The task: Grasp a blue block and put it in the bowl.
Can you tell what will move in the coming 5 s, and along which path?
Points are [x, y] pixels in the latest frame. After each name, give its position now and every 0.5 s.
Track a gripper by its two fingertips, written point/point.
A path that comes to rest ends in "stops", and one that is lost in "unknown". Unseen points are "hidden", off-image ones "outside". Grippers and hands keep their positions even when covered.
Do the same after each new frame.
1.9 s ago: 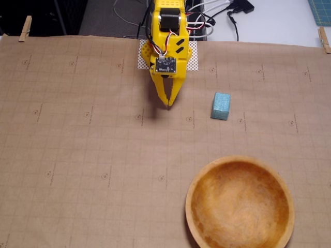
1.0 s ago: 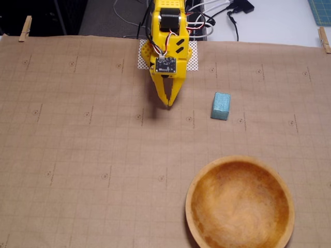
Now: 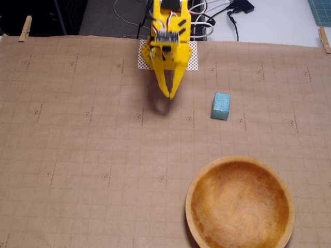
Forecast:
gripper: [170, 99]/[170, 99] [172, 81]/[172, 81] [175, 69]/[175, 69] [201, 74]/[200, 74] [218, 84]/[200, 91] [227, 73]/[187, 94] [237, 68]/[194, 90] [242, 70]/[198, 89] [239, 89]/[195, 99] [227, 99]/[184, 102] [235, 92]/[192, 99]

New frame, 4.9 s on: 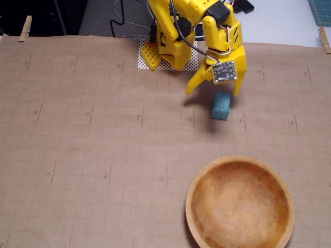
blue block: [221, 106] [221, 106] [221, 106] [221, 106] [221, 106] [225, 106] [229, 103] [230, 91] [232, 79] [227, 73] [213, 75]
gripper: [234, 93]/[191, 100] [240, 93]/[196, 102] [234, 105]/[192, 109] [233, 108]/[191, 112] [234, 105]/[193, 109] [233, 108]/[204, 111] [235, 109]/[220, 111] [236, 109]/[221, 111] [232, 91]/[217, 92] [242, 66]/[225, 70] [221, 78]/[203, 82]

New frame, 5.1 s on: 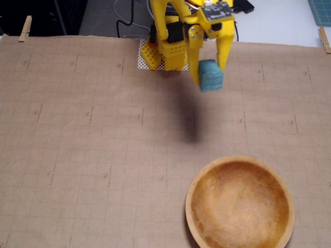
blue block: [210, 75] [218, 96] [225, 120] [231, 155] [229, 176] [232, 192] [242, 206] [244, 212] [244, 218] stops
gripper: [217, 83]/[199, 86] [226, 96]/[206, 100] [238, 126]/[218, 131] [240, 161]/[221, 166] [239, 183]/[221, 188] [240, 197]/[223, 202] [254, 210]/[237, 215] [258, 212]/[233, 220] [260, 209]/[223, 222] [261, 178]/[221, 193] [249, 117]/[207, 131]

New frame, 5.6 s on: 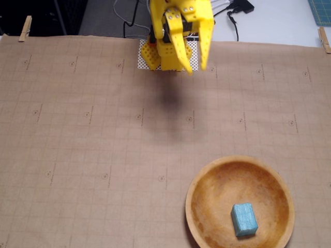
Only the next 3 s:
gripper: [202, 73]/[193, 75] [186, 72]/[186, 72] [183, 87]/[183, 87] [173, 99]/[173, 99] [170, 110]/[170, 110] [169, 106]/[169, 106] [169, 106]/[169, 106]

